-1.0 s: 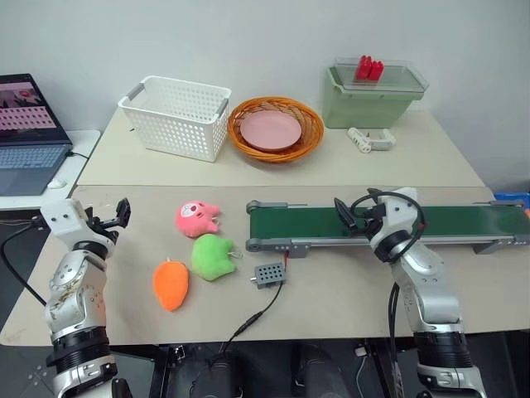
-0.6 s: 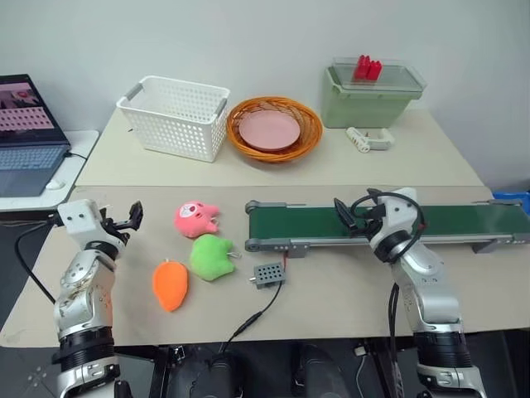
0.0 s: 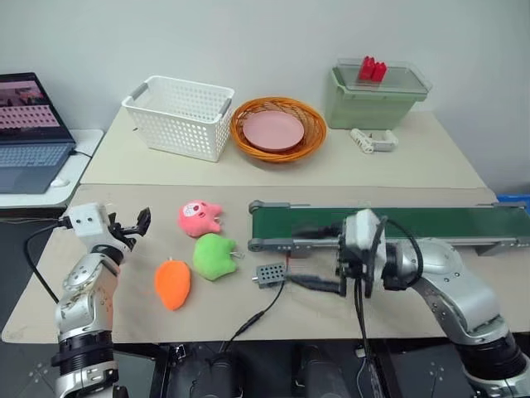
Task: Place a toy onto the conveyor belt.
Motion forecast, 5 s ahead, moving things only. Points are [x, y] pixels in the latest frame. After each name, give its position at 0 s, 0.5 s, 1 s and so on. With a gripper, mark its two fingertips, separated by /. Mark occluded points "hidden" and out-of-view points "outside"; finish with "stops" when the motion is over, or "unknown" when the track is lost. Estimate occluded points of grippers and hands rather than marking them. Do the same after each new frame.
orange plush carrot: [171, 284] [171, 284] [171, 284] [185, 275] [186, 274] [186, 274] [174, 252] [164, 196] [236, 170] [290, 213] [284, 218]
left gripper: [113, 213]/[148, 207] [90, 233]/[120, 222] [110, 285]/[117, 280] [180, 268]/[178, 274] [187, 266]/[184, 274] [186, 271]/[183, 277] [171, 253]/[170, 259] [159, 199]/[162, 204] [226, 173]/[230, 178] [284, 213]/[284, 217] [277, 218]/[277, 223]
right gripper: [286, 277]/[292, 233] [278, 302]/[278, 257] [276, 297]/[277, 255] [277, 289]/[280, 250] [280, 283]/[286, 244] [280, 281]/[287, 241] [281, 278]/[289, 240] [280, 276]/[289, 238] [278, 274]/[287, 237] [280, 271]/[288, 235] [282, 270]/[292, 234]

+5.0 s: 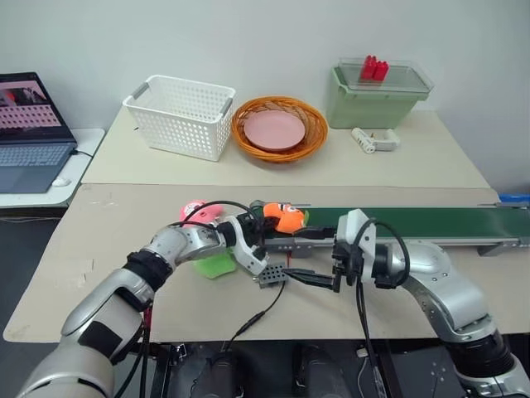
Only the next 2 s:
orange plush carrot: [284, 218] [291, 213] [301, 217] [335, 226] [383, 226]
left gripper: [277, 218]/[277, 223] [281, 206]/[277, 218] [272, 203]/[268, 218] [237, 199]/[240, 210] [163, 188]/[182, 191]
right gripper: [282, 270]/[292, 234] [282, 269]/[292, 232] [282, 267]/[293, 231] [287, 259]/[300, 225] [300, 243]/[316, 212]

